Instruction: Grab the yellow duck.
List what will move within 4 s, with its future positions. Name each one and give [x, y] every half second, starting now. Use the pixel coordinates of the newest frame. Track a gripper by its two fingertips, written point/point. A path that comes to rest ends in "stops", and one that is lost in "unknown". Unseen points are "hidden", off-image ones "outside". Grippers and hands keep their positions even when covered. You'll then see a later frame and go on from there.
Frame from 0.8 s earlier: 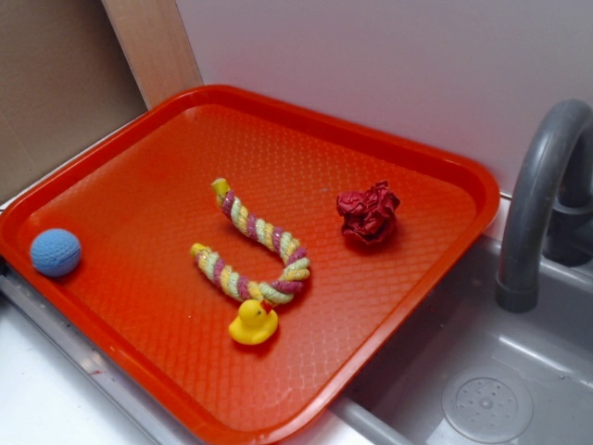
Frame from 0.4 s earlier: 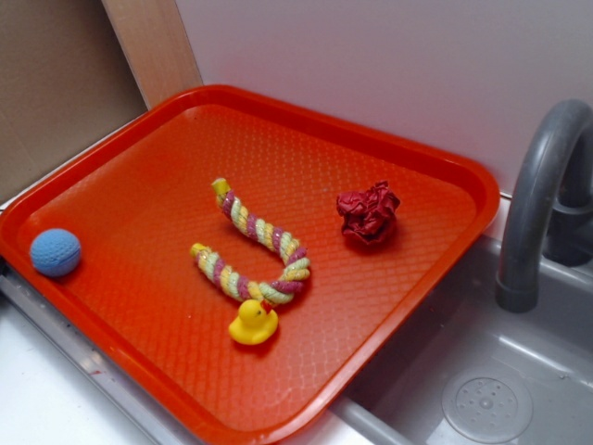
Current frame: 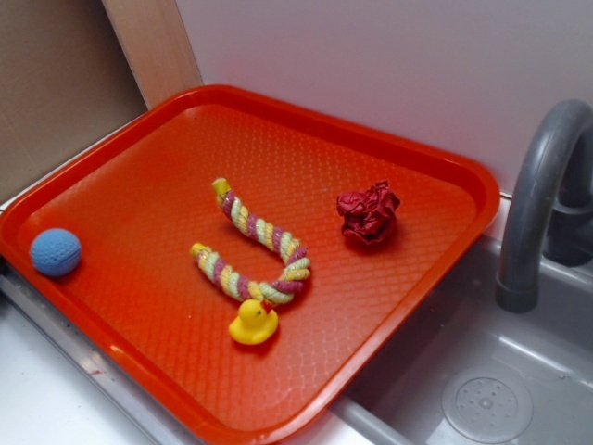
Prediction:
yellow rubber duck: [253, 323] [253, 323] [253, 323] hidden hidden [254, 343] [217, 314] [145, 180] [65, 70]
robot's right gripper: outside [48, 106]/[79, 112] [92, 226]/[140, 249] [159, 272]/[221, 294] [219, 292]/[279, 320] [252, 315]/[295, 344] [240, 329]/[278, 359] [158, 178]/[192, 189] [60, 57]/[91, 61]

